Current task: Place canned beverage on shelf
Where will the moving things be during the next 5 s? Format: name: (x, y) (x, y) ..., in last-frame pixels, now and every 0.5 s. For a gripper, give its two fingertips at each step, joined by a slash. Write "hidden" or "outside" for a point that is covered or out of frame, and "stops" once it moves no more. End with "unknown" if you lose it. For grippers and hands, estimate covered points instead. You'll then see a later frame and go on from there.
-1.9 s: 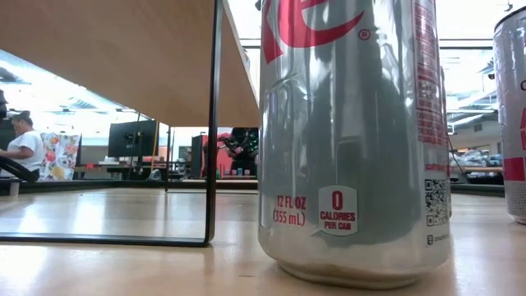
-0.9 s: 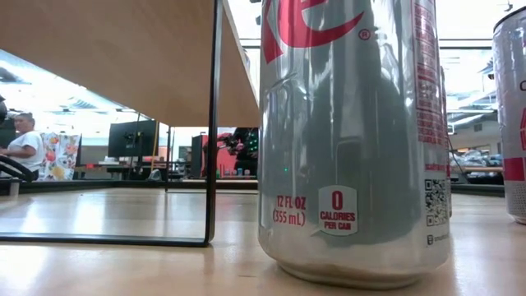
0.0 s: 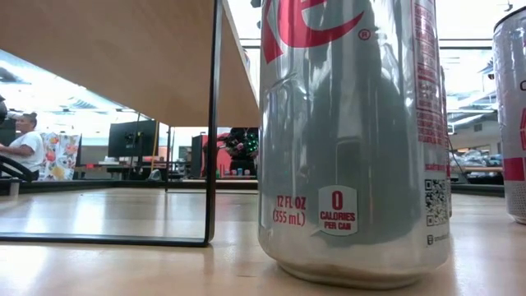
black robot gripper: outside outside outside (472, 41)/(479, 39) (484, 44)/(524, 37) (511, 39)/(524, 37) (522, 53)/(524, 49) (501, 65)/(524, 58) (484, 80)/(524, 70) (518, 39)/(524, 33) outside

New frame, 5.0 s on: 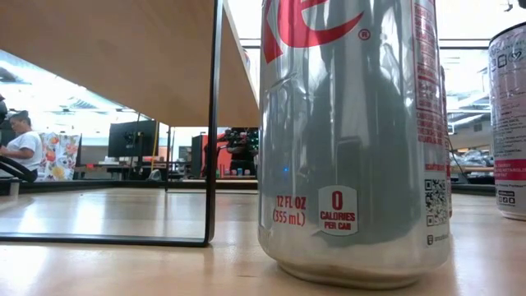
slim white and pink beverage can: (524, 120) (524, 120) (496, 104) (465, 87) hidden hidden hidden (270, 0) (265, 0) (261, 0) hidden
black robot gripper: outside (505, 39)/(524, 37) (473, 46)/(502, 45) (440, 53)/(478, 53) (384, 41)/(423, 41) (311, 15)/(346, 15) (265, 0)/(297, 0) (259, 0)/(290, 0) (246, 0)/(284, 0) (250, 0)/(288, 0) (267, 0)/(300, 0)

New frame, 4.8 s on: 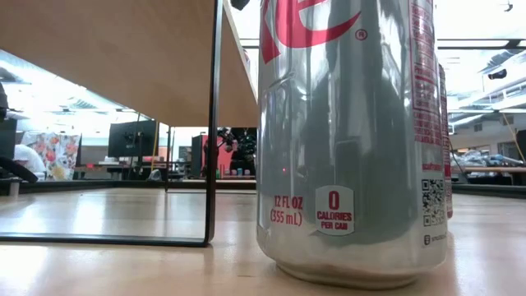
slim white and pink beverage can: hidden hidden hidden hidden hidden hidden (257, 30) (250, 33) (247, 35) stops
black robot gripper: (267, 0)/(300, 0) outside outside outside outside outside (248, 37)/(282, 30) (245, 44)/(275, 34) (243, 33)/(274, 27) (243, 35)/(274, 29) outside

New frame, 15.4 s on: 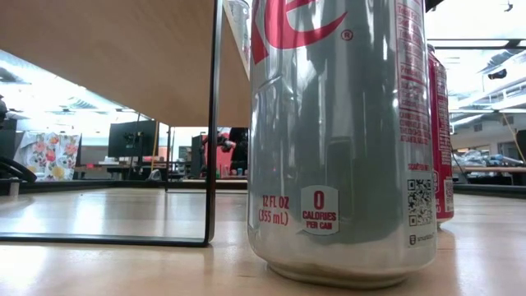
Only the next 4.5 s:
black robot gripper: outside outside outside outside (374, 86)/(407, 95) (376, 94)/(409, 102) (380, 107)/(413, 115) (382, 112)/(415, 120) (376, 89)/(408, 97) (366, 62)/(399, 70)

